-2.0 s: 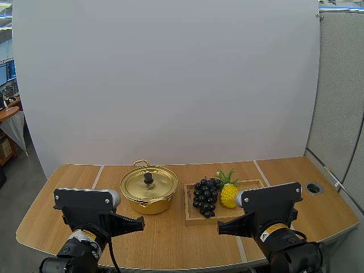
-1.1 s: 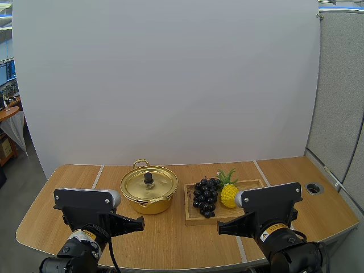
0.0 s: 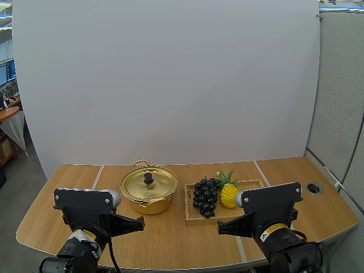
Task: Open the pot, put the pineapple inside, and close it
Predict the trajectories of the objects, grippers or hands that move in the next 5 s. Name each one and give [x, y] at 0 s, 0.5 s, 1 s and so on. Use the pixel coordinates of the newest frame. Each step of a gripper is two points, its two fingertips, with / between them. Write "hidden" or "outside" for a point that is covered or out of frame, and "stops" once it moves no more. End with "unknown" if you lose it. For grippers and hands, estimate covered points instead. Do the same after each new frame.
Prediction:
gold pot lid with black knob: [149, 183] [149, 183] [149, 183] [149, 183] [149, 183] [149, 183] [149, 183] [149, 183] [149, 183] [148, 168] [147, 153]
robot's left gripper: [113, 202]/[113, 202] [108, 181]/[108, 181] [99, 140]/[99, 140] [108, 137]/[108, 137] [119, 151]/[122, 152] [117, 161]/[142, 170] [136, 156]/[156, 167] [136, 165]/[154, 176] [142, 166]/[159, 176] [143, 172]/[160, 182] [148, 176]/[154, 180]
robot's right gripper: [249, 210]/[249, 210] [252, 193]/[252, 193] [266, 153]/[266, 153] [261, 155]/[261, 155] [250, 171]/[251, 171] [229, 172]/[261, 171] stops

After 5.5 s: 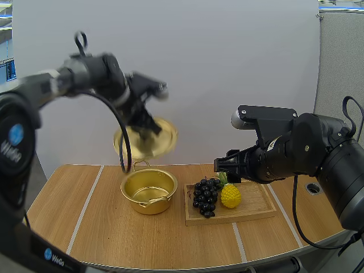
gold pot lid with black knob: [146, 139] [123, 62] [104, 0] stops
yellow toy pineapple: [230, 191] [230, 191] [230, 191] [230, 191] [230, 191] [230, 191] [230, 191] [230, 191] [230, 186] [218, 163] [168, 140]
robot's left gripper: [144, 124]/[151, 128] outside/[125, 4] outside stops
robot's right gripper: [227, 172]/[259, 172] [227, 172]/[259, 172] [226, 164]/[257, 164] [218, 168]/[245, 170] [218, 184]/[243, 185] [221, 188]/[246, 188] [221, 192]/[245, 192] [220, 201]/[244, 201] [221, 202]/[242, 202] [215, 173]/[237, 173] [151, 151]/[174, 147]

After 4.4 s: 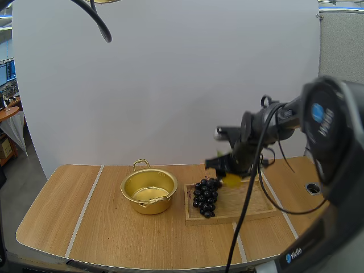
yellow toy pineapple: [230, 169] [170, 136] [162, 153] [154, 169] [146, 185] [149, 192] stops
robot's right gripper: [219, 182]/[241, 182] [159, 148]/[182, 144] [140, 174]/[161, 168] [141, 191]/[161, 186] [144, 199]/[163, 192] [143, 196]/[165, 188] [143, 155]/[169, 147] [164, 150]/[194, 141] [193, 189]/[223, 175] [215, 192]/[215, 192] [215, 193]/[215, 193]

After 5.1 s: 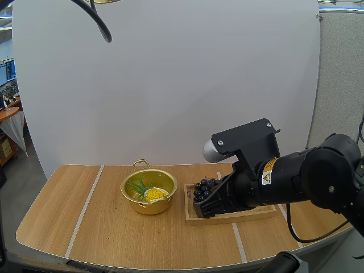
gold pot lid with black knob: [103, 0] [117, 6] [128, 75] [138, 136] [143, 165] [148, 179] [150, 181] stops
robot's left gripper: outside outside [126, 50]/[134, 55] [138, 128]/[145, 133] [143, 161]/[149, 165] [145, 170]/[151, 174] [150, 172]/[155, 176] [148, 172]/[157, 179] [144, 168]/[158, 180] [132, 83]/[150, 99] outside/[120, 14]

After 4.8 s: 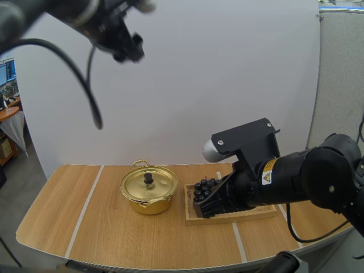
robot's left gripper: [111, 20]/[135, 40] outside [72, 10]/[72, 10] [77, 72]/[77, 72] [79, 109]/[79, 109] [89, 131]/[89, 131] [101, 171]/[101, 171] [112, 196]/[112, 196] [113, 202]/[113, 202] stops
robot's right gripper: [215, 193]/[215, 193] [210, 195]/[210, 195] [226, 146]/[226, 146] [265, 113]/[265, 113] [268, 116]/[268, 116] [260, 141]/[260, 141] [252, 182]/[252, 182] [248, 202]/[248, 202] [249, 209]/[249, 209] stops

